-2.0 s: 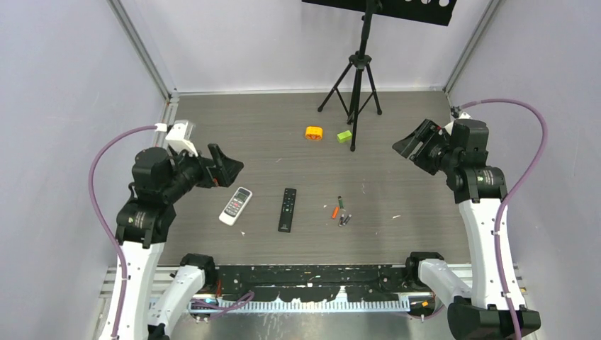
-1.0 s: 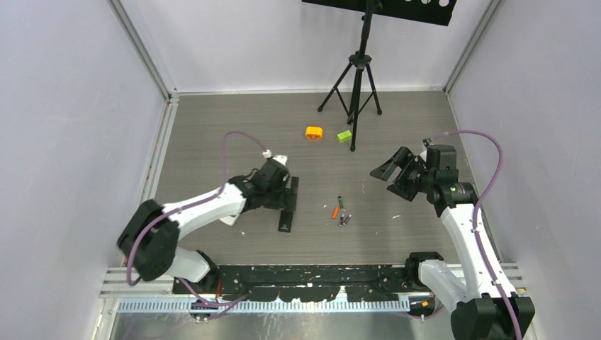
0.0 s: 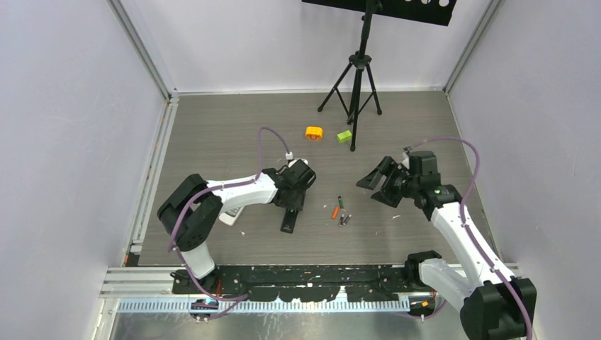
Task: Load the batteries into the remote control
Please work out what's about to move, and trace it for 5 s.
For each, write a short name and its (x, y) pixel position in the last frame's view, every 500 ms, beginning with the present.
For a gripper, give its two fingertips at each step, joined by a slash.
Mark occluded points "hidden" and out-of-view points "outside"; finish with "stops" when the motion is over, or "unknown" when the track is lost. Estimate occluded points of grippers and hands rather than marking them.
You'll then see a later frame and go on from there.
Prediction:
black remote control: (293, 211) (307, 188) (318, 161) (320, 158) (317, 162) (311, 169) (304, 162) (296, 148) (298, 144) (304, 149) (307, 155)
black battery cover: hidden hidden hidden hidden hidden hidden hidden (306, 163) (311, 158) (317, 163) (319, 169)
robot's left gripper: (289, 205)/(299, 207) (303, 178)/(311, 177) (320, 156)/(324, 152) (321, 155)/(325, 151) (304, 155)/(318, 151) (306, 162)/(314, 159) (303, 158)/(306, 157) (291, 135)/(292, 134) (292, 130)/(292, 128) (295, 133)/(295, 131) (300, 142)/(300, 140)
robot's right gripper: (358, 184)/(371, 196) (322, 182)/(335, 190) (310, 174)/(316, 181) (307, 169)/(309, 172) (308, 179)/(316, 176) (305, 187)/(314, 181) (304, 189)/(326, 177) (309, 161)/(322, 170) (300, 144)/(302, 151) (302, 150)/(302, 151) (307, 159)/(307, 160)

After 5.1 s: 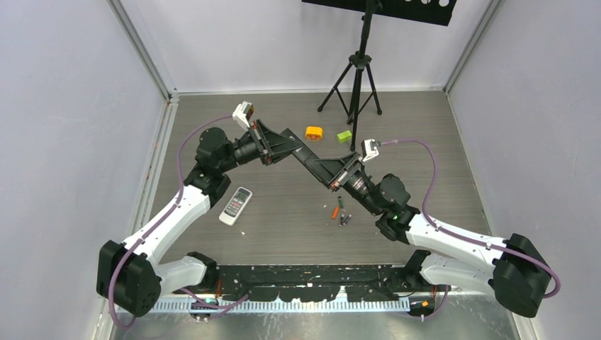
black remote control: (307, 156) (304, 148) (305, 152) (298, 154) (281, 155) (260, 157) (263, 160) (281, 161) (289, 164) (291, 163) (288, 154)
black battery cover: (319, 170) (318, 161) (320, 165) (315, 164) (306, 175) (297, 197) (299, 206) stops
robot's left gripper: (299, 143)/(300, 141) (294, 135)/(294, 133) (294, 139)/(295, 137) (292, 143)/(293, 141) (280, 150)/(283, 149) (254, 152)/(258, 151) (260, 151)/(263, 151) (280, 151)/(282, 152) (296, 156)/(296, 159) (297, 152)/(296, 158) (295, 144)/(295, 146)
robot's right gripper: (307, 160)/(307, 161) (312, 157)/(314, 164) (316, 162)/(319, 167) (317, 166)/(319, 169) (313, 167)/(315, 169) (298, 196)/(301, 198) (300, 205)/(308, 212) (300, 191)/(315, 194) (298, 194)/(308, 186) (290, 191)/(291, 189) (284, 186)/(285, 185)

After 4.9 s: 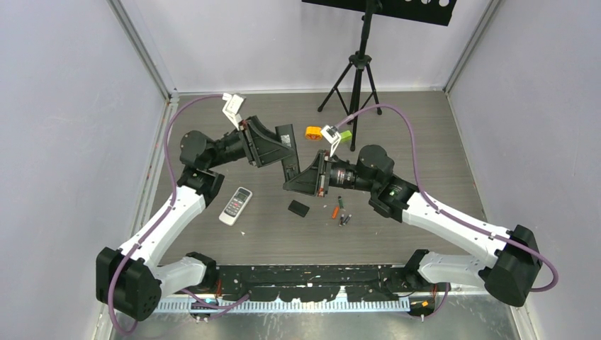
black remote control: (288, 154) (289, 157) (287, 161) (285, 165) (285, 171) (285, 172) (286, 172) (288, 161) stops
orange battery: (335, 212) (335, 212) (335, 212) (335, 213) (334, 214) (333, 215) hidden (302, 166) (293, 172) stops
robot's left gripper: (296, 144)/(295, 149) (296, 144)/(297, 144) (290, 149)/(292, 149) (289, 155)/(291, 156) (289, 160)/(291, 160) (289, 161)/(291, 161) (291, 161)/(292, 161) (291, 149)/(293, 149) (293, 144)/(294, 144) stops
robot's right gripper: (284, 186)/(285, 185) (285, 186)/(294, 184) (332, 195)/(345, 198) (333, 207)/(342, 210) (331, 209)/(337, 211) (333, 212)/(338, 213) (331, 200)/(332, 200) (305, 167)/(306, 167) (294, 173)/(295, 172) (291, 172)/(293, 171) (290, 176)/(295, 173)

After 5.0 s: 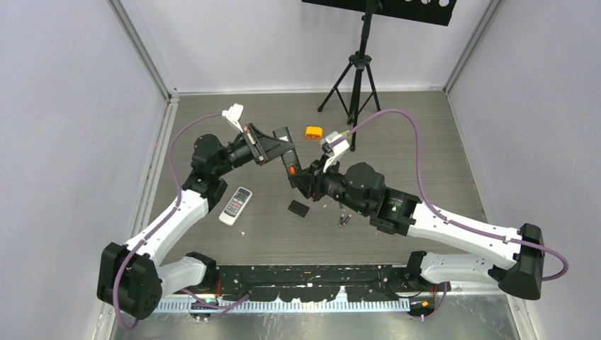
black remote control: (288, 157) (288, 156) (278, 164) (261, 172) (252, 173) (249, 172) (250, 174) (250, 174) (252, 175) (256, 175) (261, 175)
orange battery: (293, 172) (281, 240) (270, 278) (269, 281) hidden hidden hidden hidden hidden hidden (325, 221)
robot's left gripper: (293, 145)/(294, 144) (293, 143)/(293, 142) (280, 151)/(282, 150) (258, 164)/(260, 163) (250, 164)/(253, 163) (246, 163)/(249, 162) (247, 165)/(250, 163) (248, 165)/(250, 163) (250, 165)/(253, 164) (255, 166)/(258, 165) (260, 165)/(262, 164)
robot's right gripper: (290, 176)/(295, 173) (290, 174)/(299, 169) (290, 183)/(305, 176) (275, 258)/(285, 244) (270, 281)/(276, 269) (267, 284)/(272, 272) (267, 282)/(269, 276) (272, 268)/(274, 266) (302, 220)/(304, 219) (324, 218)/(330, 219) (331, 204)/(343, 205)

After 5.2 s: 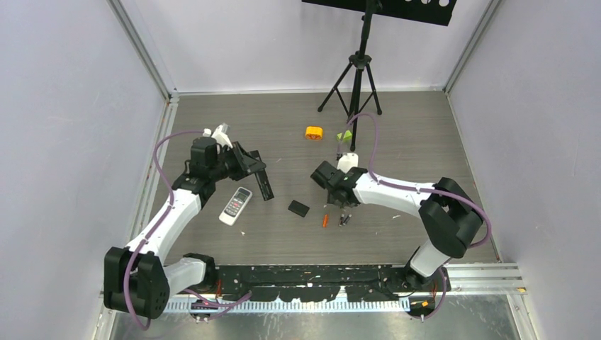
black remote control: (262, 175) (264, 175) (265, 176) (275, 167) (281, 161) stops
dark green battery: hidden (340, 202) (339, 201) (301, 173) (294, 174) (288, 175) (287, 175) (288, 175) hidden hidden hidden
robot's left gripper: (261, 166)/(263, 164) (264, 166)/(266, 164) (266, 166)/(268, 165) (280, 156)/(281, 156) (286, 149)/(287, 148) stops
robot's right gripper: (337, 198)/(350, 200) (337, 201)/(345, 201) (340, 200)/(341, 200) (326, 178)/(327, 178) (290, 176)/(291, 175) (286, 171)/(287, 170) (285, 171)/(288, 170) (286, 172)/(289, 171) (287, 174)/(290, 173) (284, 175)/(291, 172) (280, 174)/(295, 169)

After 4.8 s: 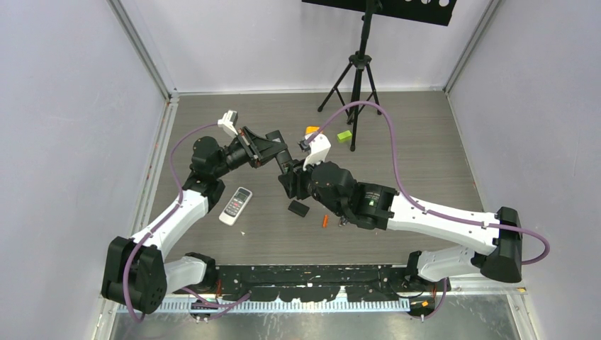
black remote control: (282, 159) (283, 158) (282, 155) (281, 152) (281, 151) (280, 150) (279, 148) (281, 151) (282, 160) (281, 175) (282, 177)
dark green battery: hidden (290, 173) (289, 170) (287, 167) (286, 167) (286, 167) hidden hidden (287, 175) (284, 190) (284, 191)
robot's left gripper: (286, 147)/(286, 145) (286, 146)/(286, 145) (285, 141)/(285, 139) (284, 140)/(284, 138) (285, 139)/(285, 138) (285, 139)/(285, 138) (284, 135)/(283, 133) (285, 138)/(285, 136) (285, 145)/(285, 144) (281, 166)/(283, 165) (285, 165)/(286, 165)
robot's right gripper: (281, 176)/(292, 171) (293, 166)/(314, 165) (291, 167)/(306, 180) (282, 159)/(293, 174) (281, 151)/(288, 165) (277, 157)/(282, 167) (276, 155)/(278, 160) (276, 156)/(283, 168) (302, 160)/(310, 167) (340, 193)/(353, 198) (326, 210)/(337, 212)

